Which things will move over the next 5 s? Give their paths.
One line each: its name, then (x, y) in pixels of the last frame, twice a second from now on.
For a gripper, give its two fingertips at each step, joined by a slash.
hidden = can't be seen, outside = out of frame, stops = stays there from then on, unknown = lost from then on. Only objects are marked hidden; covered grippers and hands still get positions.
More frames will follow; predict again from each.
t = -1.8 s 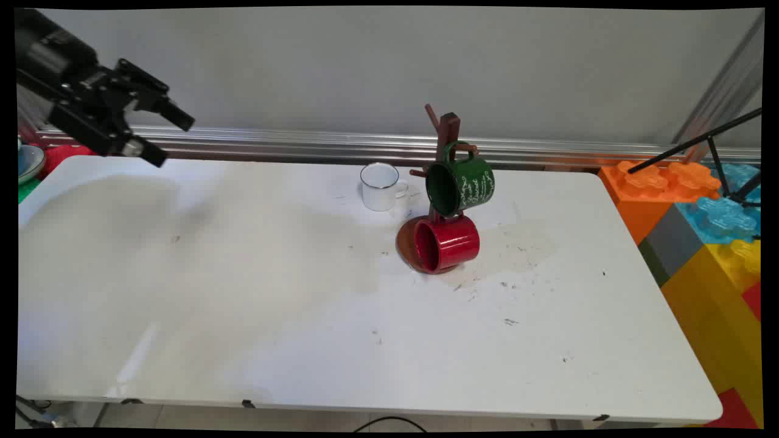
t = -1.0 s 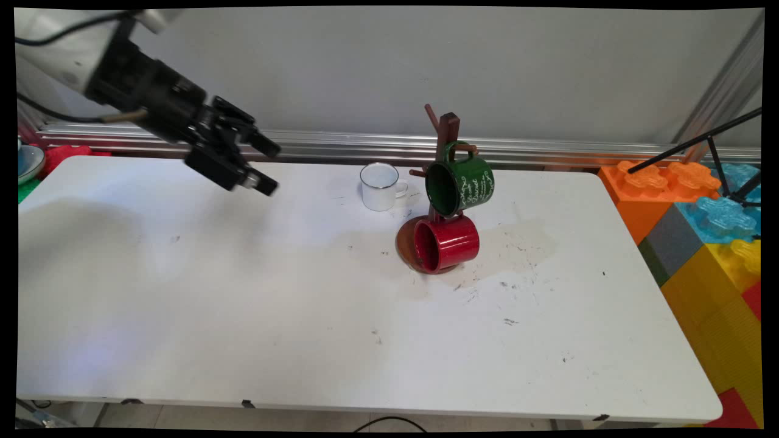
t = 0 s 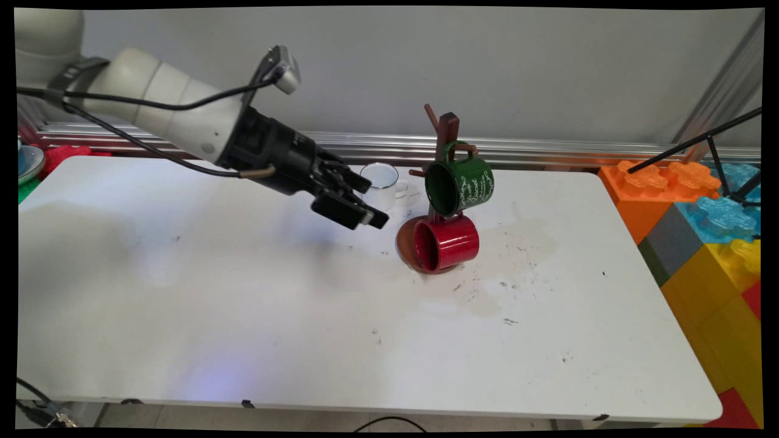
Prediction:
green mug with white pattern: (460, 184) (460, 184) (460, 184) (460, 184) (460, 184) (461, 184) (464, 183) (468, 183) (472, 182) stops
robot gripper: (386, 221)/(369, 186) (418, 217)/(395, 185) (437, 220)/(412, 188) (452, 223)/(426, 192) (469, 223)/(440, 191) (482, 220)/(455, 192) (483, 214)/(466, 195) (484, 207)/(476, 198) (488, 204)/(482, 197) stops

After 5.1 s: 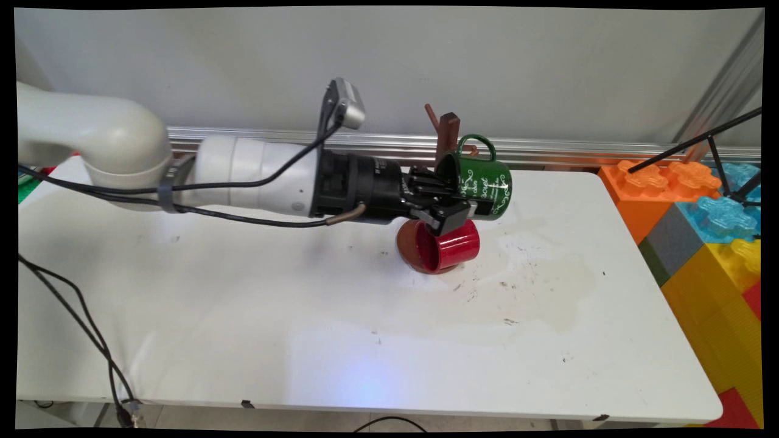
green mug with white pattern: (475, 184) (458, 171) (425, 161) (383, 162) (354, 170) (333, 183) (327, 194) (326, 204) (325, 210) (327, 217) (327, 220)
robot gripper: (492, 208)/(486, 200) (471, 200)/(465, 190) (434, 191)/(431, 181) (385, 192)/(386, 183) (352, 200)/(354, 191) (332, 212)/(335, 204) (326, 221)/(329, 214) (322, 229)/(325, 222) (322, 234)/(324, 227) (324, 241)/(326, 233) (322, 248)/(327, 230)

